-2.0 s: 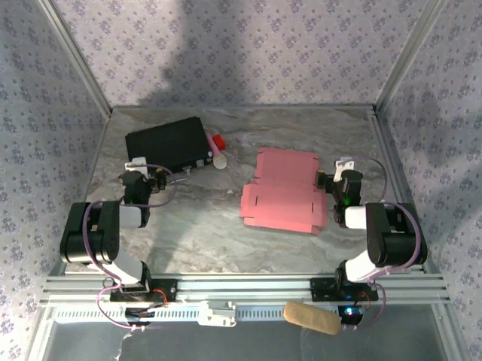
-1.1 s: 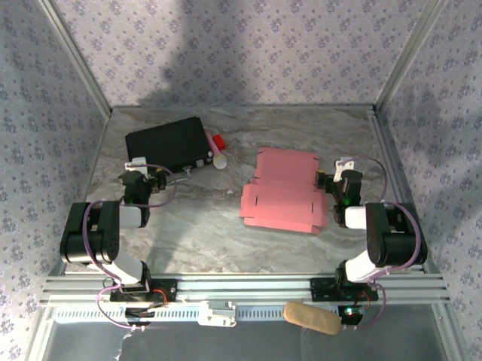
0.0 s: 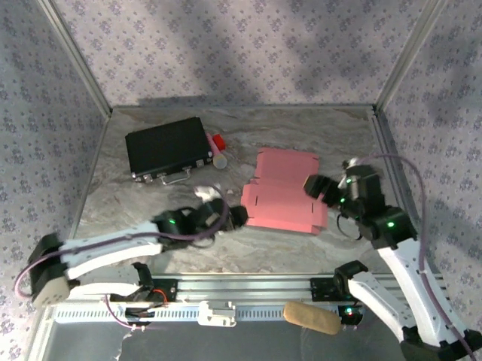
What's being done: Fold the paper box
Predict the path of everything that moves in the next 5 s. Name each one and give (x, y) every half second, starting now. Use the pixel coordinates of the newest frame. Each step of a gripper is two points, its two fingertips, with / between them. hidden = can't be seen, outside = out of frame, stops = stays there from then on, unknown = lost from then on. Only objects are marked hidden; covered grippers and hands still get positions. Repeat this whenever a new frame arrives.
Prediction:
pink paper box: (285, 191) (285, 191) (285, 188) (287, 182) (286, 181) (286, 181) (286, 180) (286, 179) (288, 175) (291, 169) (304, 167)
robot's left gripper: (224, 214)/(243, 210) (262, 236)/(276, 226) (275, 226)/(281, 217) (275, 216)/(275, 216) (273, 204)/(275, 202) (244, 157)/(251, 154) (247, 162)/(255, 160) (248, 169)/(256, 167) (249, 175)/(256, 173) (249, 176)/(256, 174) (233, 162)/(251, 159)
robot's right gripper: (309, 182)/(330, 191) (299, 205)/(319, 215) (301, 205)/(319, 216) (302, 207)/(319, 217) (301, 215)/(308, 230) (292, 215)/(298, 232) (285, 211)/(290, 229) (285, 204)/(288, 221) (289, 198)/(292, 212) (291, 199)/(291, 199) (306, 168)/(306, 168)

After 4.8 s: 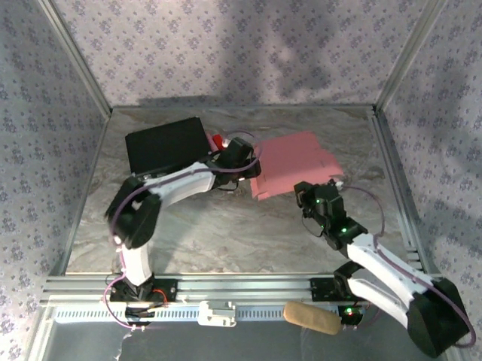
pink paper box: (294, 165) (319, 172) (317, 183) (308, 196) (299, 209) (292, 205) (286, 202) stops
robot's left gripper: (241, 170)/(256, 168) (206, 165)/(225, 161) (196, 188)/(215, 185) (189, 199)/(208, 195) (203, 209)/(216, 206) (220, 204)/(222, 203) (239, 195)/(240, 194) (249, 186)/(250, 185) (253, 189)/(254, 188) (251, 194)/(254, 191) (249, 195)/(253, 192)
robot's right gripper: (295, 185)/(295, 185) (327, 170)/(327, 170) (317, 180)/(317, 180) (321, 183)/(321, 184) (293, 171)/(293, 171) (297, 163)/(297, 163) (300, 165)/(300, 165) (301, 164)/(301, 164) stops

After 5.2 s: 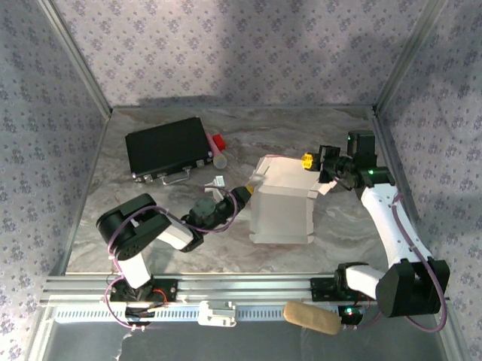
robot's left gripper: (249, 193)/(252, 189) (250, 192)/(253, 188) (249, 194)/(253, 190) (239, 190)/(242, 185) (247, 186)/(250, 181) (253, 187)/(256, 182) (256, 189)/(259, 185) (233, 199)/(239, 194) (233, 168)/(245, 164) (250, 183)/(264, 178) (249, 178)/(264, 172)
robot's right gripper: (302, 160)/(302, 160) (303, 158)/(303, 158) (304, 157)/(304, 157) (304, 157)/(304, 157) (305, 156)/(305, 156) (305, 158)/(305, 158) (300, 161)/(300, 161) (285, 165)/(285, 165) (281, 168)/(281, 168) stops

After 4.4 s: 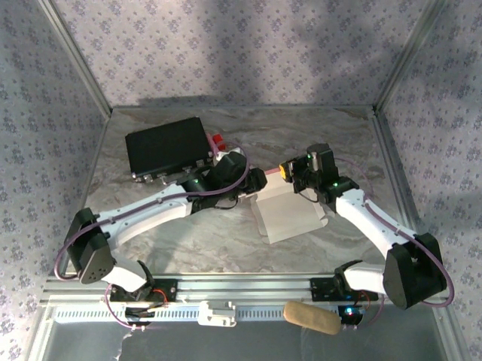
pink paper box: (286, 202) (287, 202) (287, 202) (287, 203) (287, 204) (284, 199) (279, 192) (279, 190) (279, 189) stops
robot's left gripper: (249, 184)/(262, 179) (250, 179)/(265, 173) (253, 178)/(267, 173) (263, 177)/(273, 172) (237, 180)/(249, 175) (209, 200)/(213, 200) (209, 198)/(211, 198) (225, 196)/(226, 196) (235, 196)/(236, 196) (242, 196)/(243, 197) (247, 191)/(248, 192)
robot's right gripper: (281, 168)/(281, 168) (281, 169)/(281, 169) (282, 169)/(282, 170) (286, 167)/(286, 167) (285, 169)/(285, 169) (272, 166)/(272, 166) (269, 168)/(269, 168) (268, 166)/(268, 166) (268, 165)/(268, 165) (268, 164)/(268, 164) (267, 160)/(267, 160)

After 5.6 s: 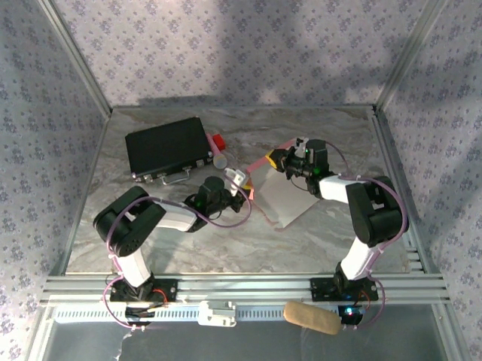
pink paper box: (282, 185) (285, 183) (279, 178) (275, 175) (263, 164) (290, 193) (292, 201) (294, 202) (297, 201) (300, 201) (302, 200)
robot's left gripper: (249, 187)/(250, 188) (251, 183)/(252, 184) (251, 180)/(251, 181) (247, 178)/(248, 178) (230, 165)/(234, 167) (221, 167)/(224, 167) (232, 190)/(233, 191) (247, 194)/(247, 194) (258, 196)/(258, 197) (260, 193)/(262, 195) (261, 194)/(263, 196)
robot's right gripper: (266, 156)/(266, 156) (268, 154)/(268, 155) (270, 154)/(270, 155) (266, 155)/(266, 155) (260, 148)/(260, 148) (277, 166)/(277, 167) (278, 175)/(278, 175) (277, 168)/(277, 168) (278, 165)/(278, 165) stops

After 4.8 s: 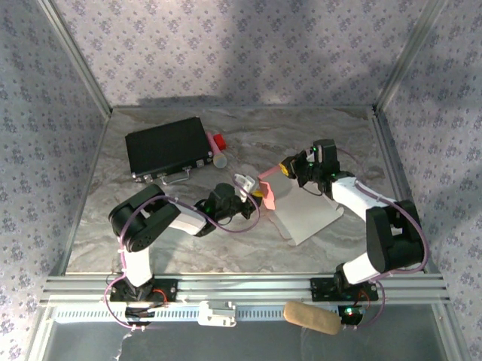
pink paper box: (302, 201) (301, 198) (300, 196) (300, 195) (299, 192) (297, 189) (295, 187) (292, 183) (290, 180) (283, 195) (283, 196)
robot's left gripper: (261, 194)/(263, 195) (262, 193)/(264, 195) (263, 193)/(265, 194) (265, 195)/(268, 197) (268, 194)/(270, 196) (267, 194)/(268, 194) (265, 190)/(266, 191) (262, 186)/(263, 187) (258, 181)/(262, 184) (236, 172)/(240, 175) (225, 189)/(233, 192)
robot's right gripper: (280, 165)/(280, 165) (281, 163)/(281, 163) (281, 163)/(281, 163) (284, 165)/(284, 165) (285, 163)/(285, 163) (285, 163)/(285, 163) (284, 162)/(284, 162) (283, 159)/(283, 160) (282, 157)/(282, 157) (276, 170)/(276, 170) (267, 165)/(267, 165)

